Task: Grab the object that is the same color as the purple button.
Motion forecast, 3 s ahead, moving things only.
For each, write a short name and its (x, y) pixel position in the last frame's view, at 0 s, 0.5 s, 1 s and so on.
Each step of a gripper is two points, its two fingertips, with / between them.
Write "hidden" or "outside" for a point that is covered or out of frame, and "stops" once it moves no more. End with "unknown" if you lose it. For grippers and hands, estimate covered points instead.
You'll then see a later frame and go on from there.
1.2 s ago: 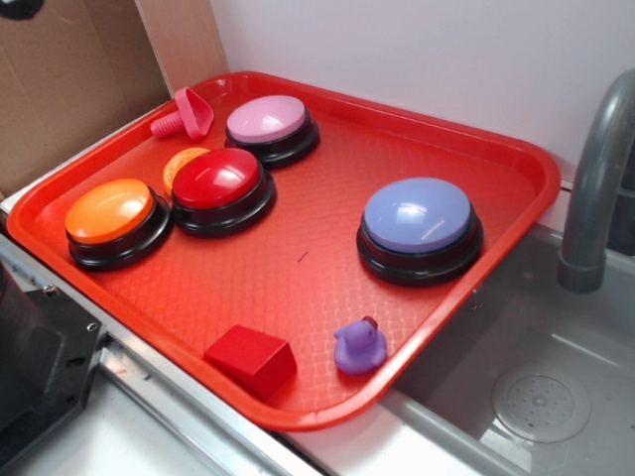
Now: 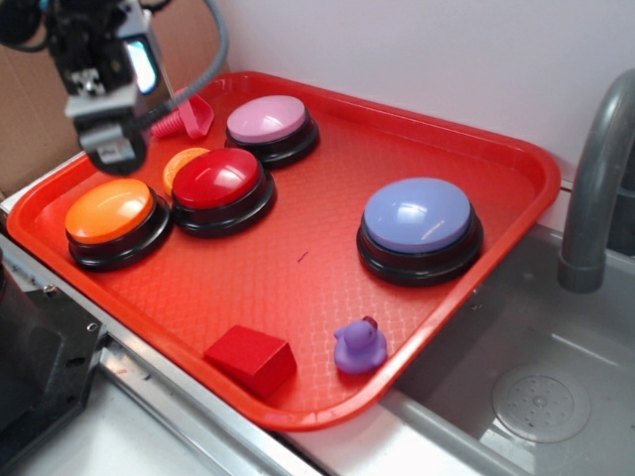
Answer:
purple rubber duck: (360, 347) (360, 347) (360, 347) (360, 347) (361, 347) (364, 348) (343, 280)
robot's right gripper: (162, 97)/(155, 153) (268, 175)/(227, 251) (351, 251)/(290, 327) (399, 311)/(340, 383) (407, 322)/(361, 387) (405, 338)/(370, 387) (374, 271)/(350, 323)

